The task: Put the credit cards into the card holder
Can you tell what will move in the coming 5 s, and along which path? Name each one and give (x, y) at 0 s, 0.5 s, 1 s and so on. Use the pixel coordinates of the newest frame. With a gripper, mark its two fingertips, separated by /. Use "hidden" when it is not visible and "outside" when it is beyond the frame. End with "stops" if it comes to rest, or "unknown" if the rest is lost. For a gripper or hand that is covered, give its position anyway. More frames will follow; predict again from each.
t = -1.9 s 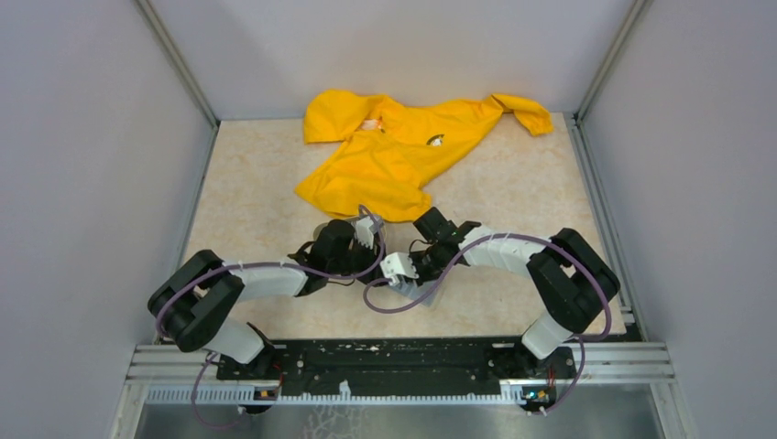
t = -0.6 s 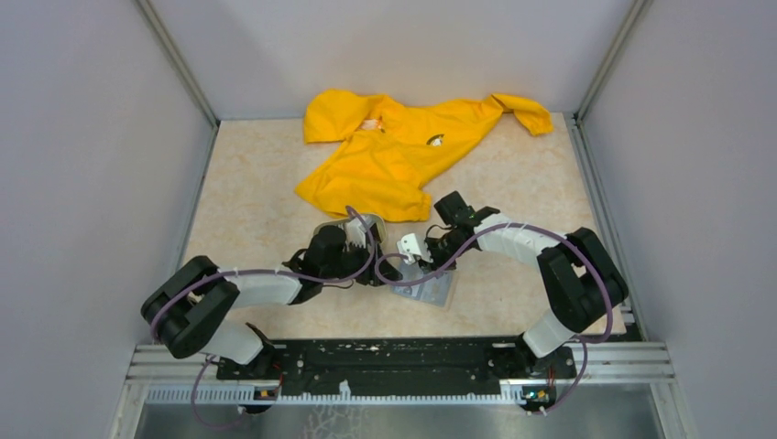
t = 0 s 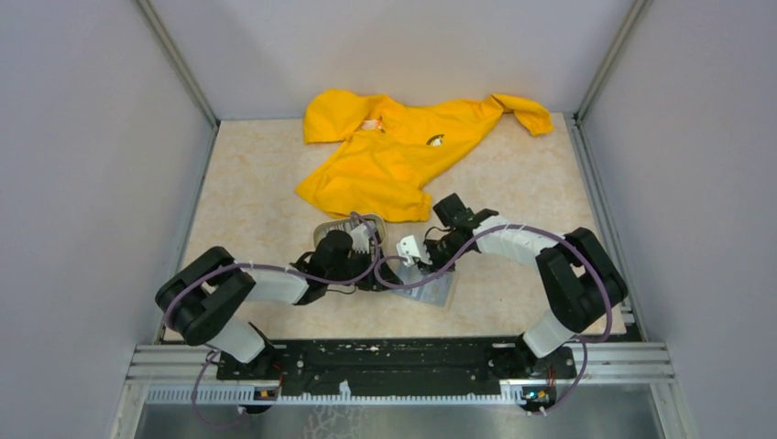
robot's left gripper: (393, 282)/(403, 284) (395, 282)/(404, 283) (398, 281)/(406, 282) (399, 282)/(408, 283) (402, 284)/(410, 284) (414, 282)/(421, 282) (427, 284)/(435, 286) (440, 290)/(452, 294) (427, 278)/(440, 284) (404, 273)/(419, 279) (386, 271)/(402, 277)
robot's right gripper: (422, 274)/(422, 272) (421, 278)/(420, 277) (421, 278)/(420, 277) (421, 278)/(420, 277) (427, 278)/(425, 273) (430, 267)/(429, 262) (436, 256)/(435, 250) (437, 249)/(437, 243) (437, 247)/(436, 241) (439, 266)/(438, 262) (431, 279)/(430, 277)

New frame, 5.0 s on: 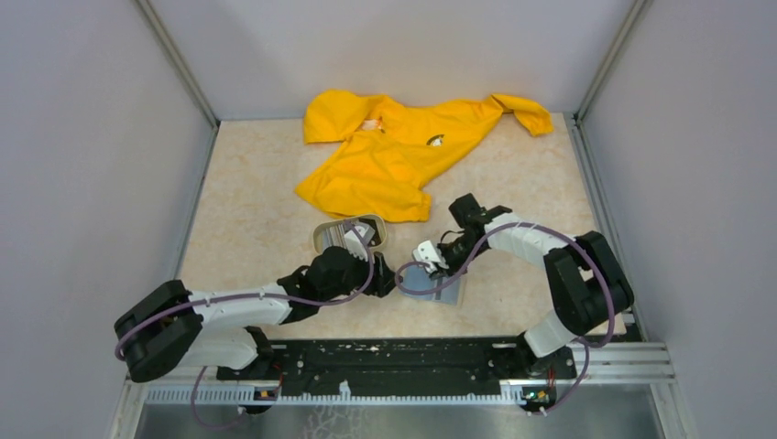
robot's left gripper: (385, 271)/(402, 277) (372, 265)/(391, 270) (326, 234)/(350, 231) (322, 239)/(348, 232) (323, 242)/(349, 235) (330, 241)/(355, 233) (338, 238)/(356, 230) (345, 241)/(360, 233) (338, 238)/(352, 230) (338, 239)/(343, 236) (336, 237)/(336, 236)
robot's right gripper: (430, 279)/(429, 278) (416, 280)/(415, 278) (411, 253)/(411, 249) stops

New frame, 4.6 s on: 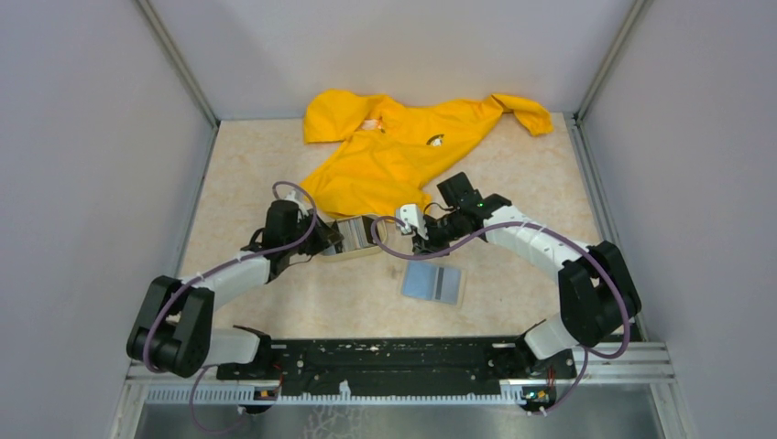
black credit card: (336, 239) (330, 239) (324, 238) (332, 233) (362, 236) (384, 233) (386, 243) (387, 252) (388, 257) (391, 264) (396, 270)
robot's left gripper: (338, 239)/(342, 237) (333, 239)/(333, 239) (320, 240)/(320, 240) (326, 240)/(326, 240) (350, 241)/(350, 241) (373, 240)/(373, 240) (367, 231)/(377, 249) (378, 247)/(381, 255) (382, 256)/(382, 257) (380, 259)/(380, 259) (391, 268)/(391, 268)
robot's right gripper: (414, 256)/(413, 252) (414, 256)/(413, 252) (413, 257)/(412, 252) (403, 265)/(402, 256) (391, 268)/(392, 251) (387, 245)/(386, 236) (388, 250)/(388, 250) (390, 259)/(390, 258) (391, 265)/(391, 265) (403, 268)/(400, 249) (439, 290)/(438, 289)

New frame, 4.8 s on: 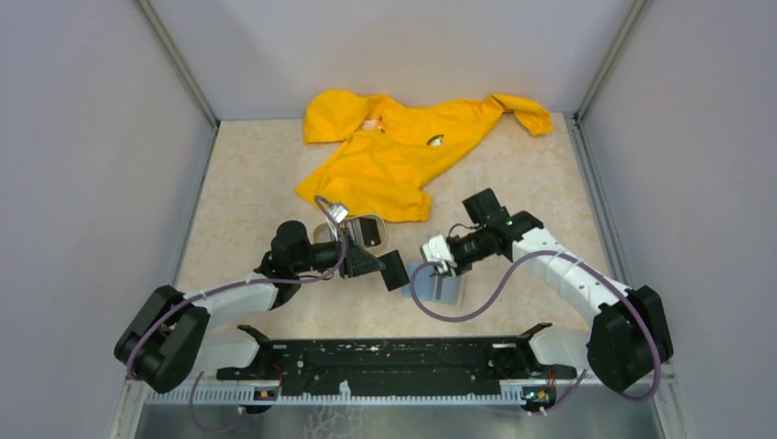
black credit card: (393, 269) (402, 271) (411, 272) (416, 277) (417, 279) (418, 272) (419, 272) (423, 273) (427, 274) (431, 274) (436, 273)
robot's left gripper: (386, 266)/(386, 266) (407, 264)/(407, 264) (410, 265)/(410, 265) (414, 270)/(414, 270) (408, 274)/(408, 274) (410, 269)/(410, 269) (412, 268)/(412, 268) (414, 270)/(414, 270) (421, 270)/(421, 270) stops
robot's right gripper: (429, 274)/(426, 265) (451, 310)/(450, 310) (453, 314)/(452, 313) (455, 297)/(454, 296) (451, 277)/(449, 259) (454, 278)/(456, 257) stops

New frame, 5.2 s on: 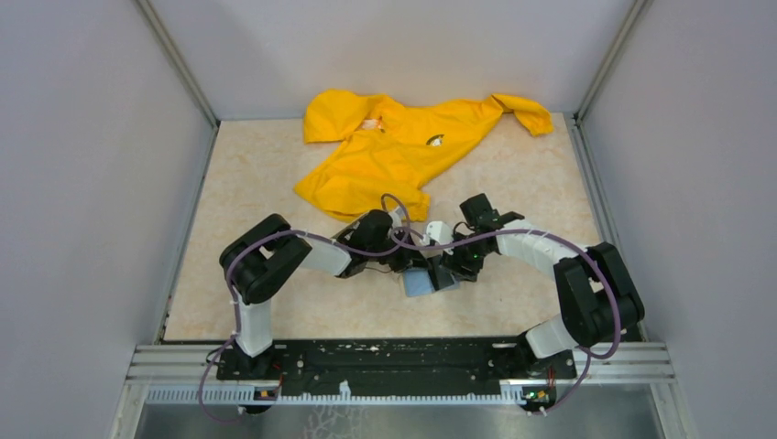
robot's left gripper: (431, 268)/(431, 268) (430, 268)/(433, 267) (430, 269)/(434, 268) (431, 270)/(435, 269) (430, 269)/(435, 268) (422, 268)/(429, 267) (408, 254)/(415, 256) (359, 260)/(379, 267) (374, 289)/(400, 289) (383, 284)/(402, 282) (392, 276)/(392, 276)
robot's right gripper: (456, 279)/(458, 261) (443, 269)/(445, 252) (415, 286)/(415, 285) (419, 275)/(419, 274) (432, 273)/(432, 272) (436, 271)/(436, 270) (439, 266)/(439, 260) (447, 265)/(447, 258) (452, 268)/(453, 261) stops

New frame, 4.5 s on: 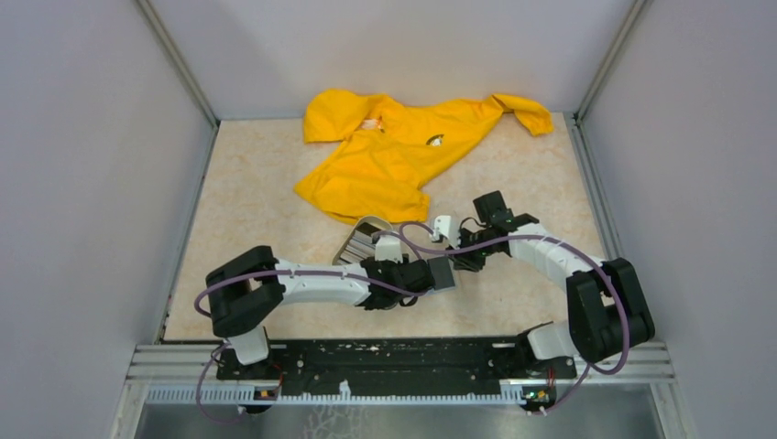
robot's left gripper: (384, 284)/(401, 282) (392, 275)/(392, 275) (415, 264)/(415, 264) (440, 276)/(440, 276) (442, 279)/(445, 279) (441, 285)/(452, 287) (416, 277)/(438, 288) (413, 277)/(426, 282) (426, 275)/(426, 275) (429, 266)/(429, 266) (428, 275)/(428, 278)
robot's right gripper: (454, 268)/(455, 261) (454, 267)/(455, 260) (455, 271)/(456, 268) (455, 267)/(457, 265) (448, 259)/(450, 256) (443, 272)/(444, 270) (445, 274)/(447, 273) (445, 274)/(447, 273) (449, 269)/(450, 267) (471, 230)/(473, 226) (471, 231)/(473, 227)

